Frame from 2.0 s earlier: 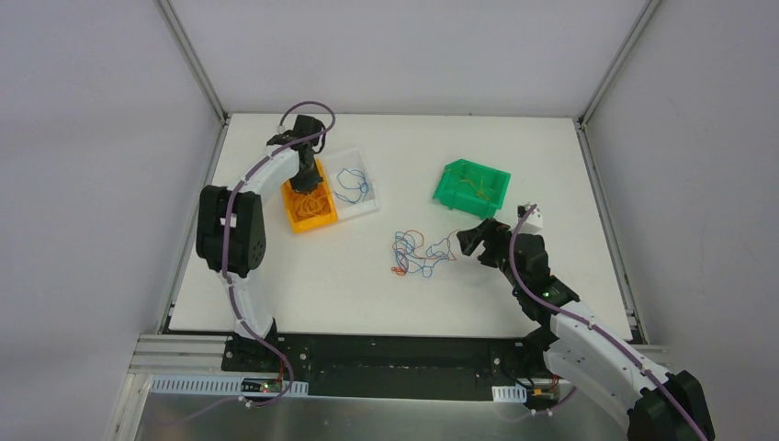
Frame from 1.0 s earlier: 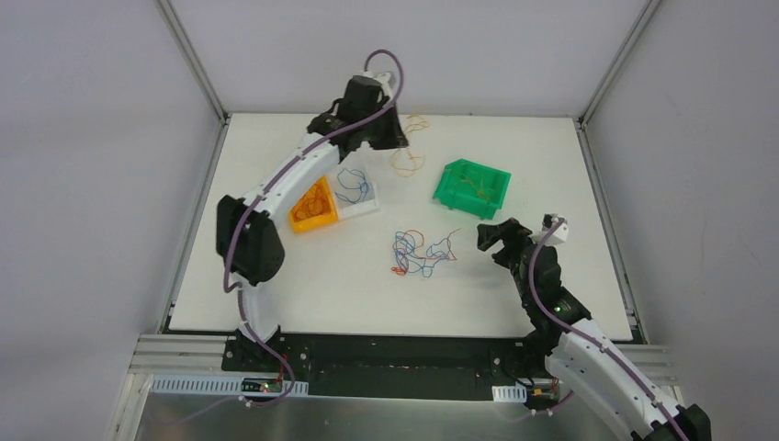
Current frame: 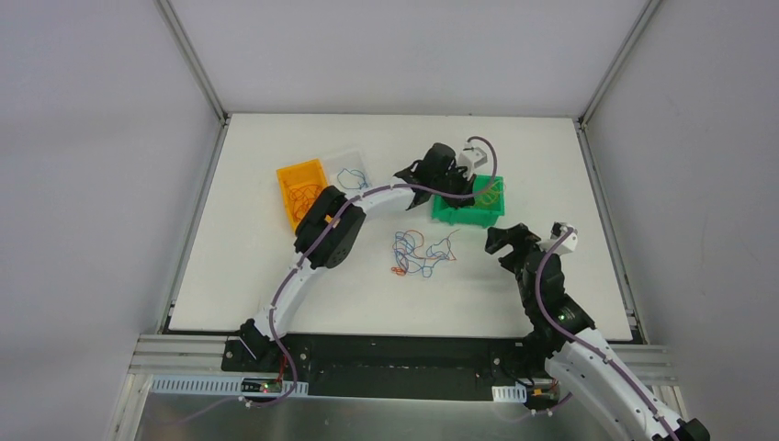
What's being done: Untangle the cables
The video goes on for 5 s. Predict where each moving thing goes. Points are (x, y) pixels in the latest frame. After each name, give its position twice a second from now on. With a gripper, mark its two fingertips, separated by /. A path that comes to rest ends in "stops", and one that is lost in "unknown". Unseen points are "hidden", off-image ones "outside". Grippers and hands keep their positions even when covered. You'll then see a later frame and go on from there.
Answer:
blue cable: (424, 253) (424, 253) (424, 253) (424, 253) (424, 253) (424, 253) (425, 251) (429, 244) (432, 235) (428, 222) (423, 220)
blue cable: (411, 252) (411, 252) (411, 252) (411, 252) (411, 252) (411, 252) (407, 251) (393, 246) (385, 243) (411, 252) (421, 266)
red cable: (419, 252) (419, 252) (419, 252) (419, 252) (419, 252) (419, 252) (413, 251) (399, 247) (389, 244) (409, 250) (425, 267)
robot's left gripper: (475, 202)/(475, 202) (464, 201)/(470, 206) (444, 183)/(456, 192) (380, 226)/(407, 245) (381, 230)/(407, 250) (380, 227)/(406, 246) (388, 233)/(412, 248) (391, 240)/(391, 240) (352, 225)/(352, 225) (359, 220)/(384, 234) (384, 204)/(403, 229)
robot's right gripper: (491, 228)/(515, 243) (490, 229)/(514, 243) (484, 233)/(509, 247) (461, 240)/(487, 249) (441, 245)/(465, 249) (443, 248)/(459, 251) (448, 249)/(449, 250) (468, 238)/(468, 238) (509, 234)/(509, 234) (470, 174)/(470, 174) (430, 164)/(430, 164)

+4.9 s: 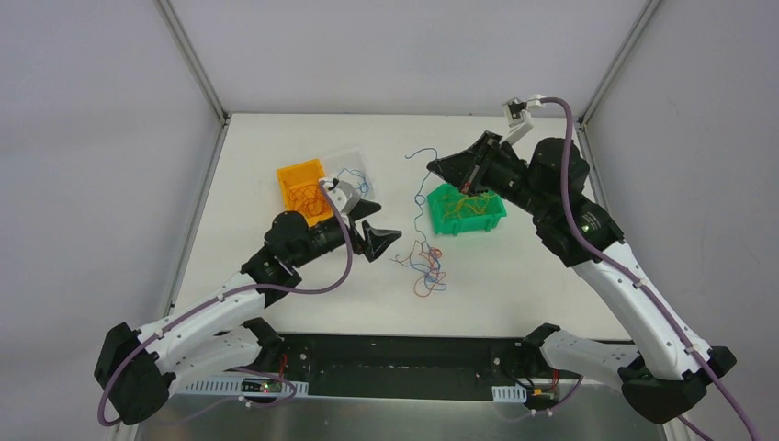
blue cable: (422, 222) (425, 208) (463, 187) (489, 192) (406, 270) (397, 269) (391, 267) (386, 264) (439, 251) (461, 251) (458, 254)
blue cable: (422, 266) (410, 268) (413, 255) (376, 250) (364, 267) (370, 270) (371, 270) (371, 270) (348, 244) (262, 279) (268, 283)
red cable: (427, 267) (412, 270) (419, 260) (379, 251) (373, 259) (371, 261) (370, 259) (367, 253) (323, 233) hidden (265, 278)
robot's left gripper: (382, 206)/(401, 231) (418, 218)/(431, 234) (423, 247)/(429, 252) (388, 240)/(390, 241) (376, 242)/(379, 244) (376, 251)/(376, 252) (367, 246)/(367, 246) (353, 232)/(354, 232) (260, 206)/(260, 206) (277, 214)/(277, 214) (297, 220)/(297, 220)
robot's right gripper: (430, 163)/(430, 163) (448, 144)/(448, 144) (514, 116)/(514, 116) (610, 139)/(610, 139) (489, 247)/(506, 248) (436, 256)/(460, 257) (386, 267)/(405, 258) (383, 252)/(383, 252) (484, 239)/(484, 239) (503, 249)/(503, 249) (471, 244)/(501, 254)

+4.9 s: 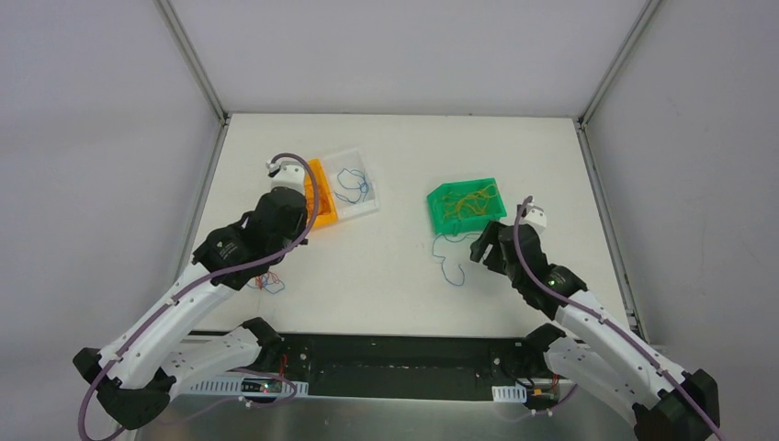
blue cable: (458, 253) (463, 255) (461, 264) (464, 273) (444, 265) (355, 203) (345, 174) (334, 145) (351, 160) (356, 175) (353, 185)
blue cable: (268, 283) (268, 283) (275, 278) (304, 267) (322, 265) stops
red cable: (264, 279) (273, 271) (299, 251) (316, 245) (322, 244) (312, 253) stops
robot's left gripper: (296, 220)/(296, 220) (306, 224)/(306, 224) (330, 224)/(330, 224) (333, 206)/(333, 206) (324, 216)/(324, 217) (308, 226)/(308, 226) (300, 235)/(301, 235) stops
robot's right gripper: (473, 245)/(498, 254) (475, 246)/(509, 258) (456, 247)/(484, 263) (430, 259)/(464, 262) (440, 259)/(440, 259) (353, 177)/(353, 177) (340, 143)/(340, 143) (329, 114)/(329, 114) (343, 126)/(343, 126) (355, 159)/(355, 159) (346, 178)/(346, 178)

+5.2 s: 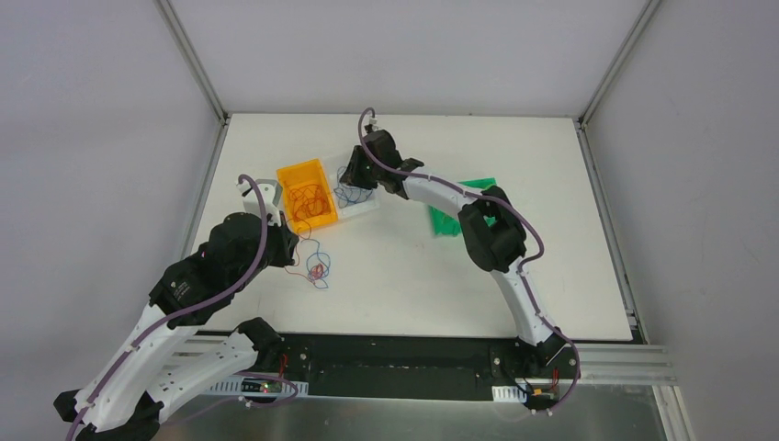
blue cable: (318, 264) (318, 265) (322, 268) (327, 270) (326, 269) (326, 269) (328, 269) (338, 266) (371, 257) (440, 242) (459, 235)
red cable: (308, 253) (314, 252) (344, 253) (369, 280) (370, 280) (370, 281) (370, 282) (375, 278) (402, 265) (464, 239) (470, 234)
robot's left gripper: (297, 236)/(298, 236) (313, 235)/(314, 235) (366, 241)/(366, 241) (389, 253)/(419, 267) (312, 251)/(346, 244) (290, 261)/(319, 244) (299, 264)/(325, 247) (315, 274)/(331, 262) (326, 265)/(326, 265) (321, 259)/(321, 258) (306, 263)/(307, 263)
robot's right gripper: (343, 179)/(349, 181) (347, 173)/(375, 176) (419, 201)/(449, 203) (436, 221)/(465, 225) (387, 254)/(411, 244) (363, 291)/(374, 277) (375, 280)/(375, 280) (379, 276)/(379, 276) (401, 256)/(401, 256) (476, 216)/(476, 216) (495, 214)/(495, 214)

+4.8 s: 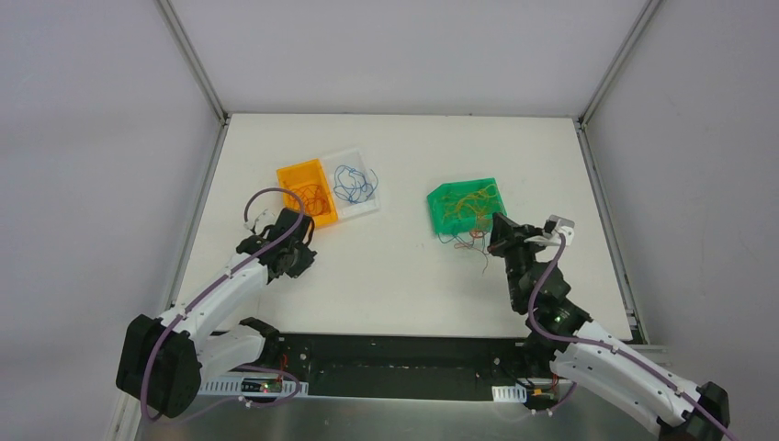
blue cable: (460, 238) (458, 229) (455, 229) (427, 228) (421, 225) (420, 224) (413, 224) (388, 229) (353, 238) (318, 247) (326, 244)
red cable: (473, 238) (461, 227) (452, 222) (436, 214) (424, 210) (420, 207) (414, 206) (401, 218) (384, 239) (367, 260) (374, 264)
robot's left gripper: (308, 262)/(309, 262) (316, 260)/(316, 260) (341, 252)/(356, 248) (370, 235)/(393, 250) (381, 216)/(402, 243) (387, 208)/(406, 236) (394, 206)/(412, 237) (417, 218)/(417, 218) (382, 234)/(383, 235) (322, 237)/(322, 237) (335, 229)/(336, 229)
robot's right gripper: (496, 213)/(496, 213) (474, 201)/(474, 201) (458, 196)/(458, 196) (447, 190)/(447, 190) (434, 180)/(434, 180) (432, 177)/(432, 177) (426, 178)/(426, 178) (426, 174)/(426, 174) (501, 169)/(501, 169) (555, 174)/(555, 174) (445, 196)/(472, 191)

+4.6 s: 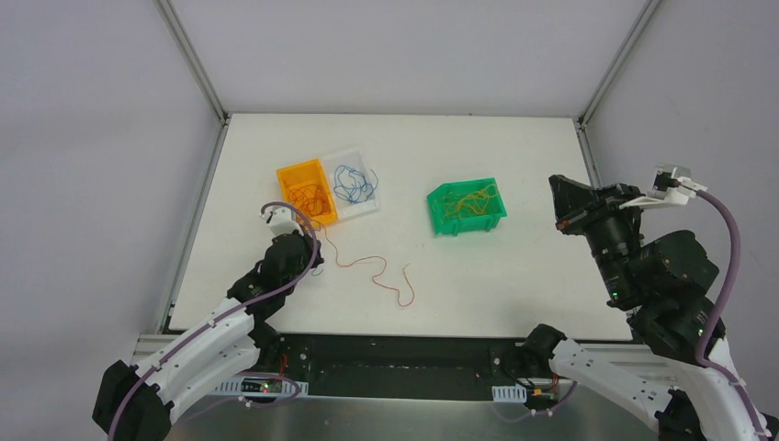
blue cable: (308, 250) (333, 242) (355, 237) (367, 232) (386, 217) (380, 224) (372, 228) (369, 233) (393, 241) (409, 256) (425, 271)
red cable: (363, 266) (378, 264) (390, 263) (403, 264) (436, 257) (449, 259) (451, 259) (451, 258) (440, 255) (434, 259) (429, 263)
robot's left gripper: (318, 241)/(318, 241) (343, 228)/(343, 228) (369, 249)/(369, 249) (370, 250)/(370, 250) (331, 230)/(331, 230) (306, 231)/(306, 231) (266, 232)/(266, 232) (266, 233)/(269, 232) (316, 230)/(349, 238) (380, 223)/(393, 245) (412, 228)/(418, 250)
robot's right gripper: (552, 175)/(552, 175) (412, 225)/(438, 216) (379, 254)/(394, 238) (378, 233)/(378, 233) (476, 207)/(476, 207) (497, 218)/(497, 218) (514, 227)/(514, 227) (500, 228)/(500, 228) (464, 215)/(464, 215) (444, 217)/(444, 217) (435, 222)/(435, 222)

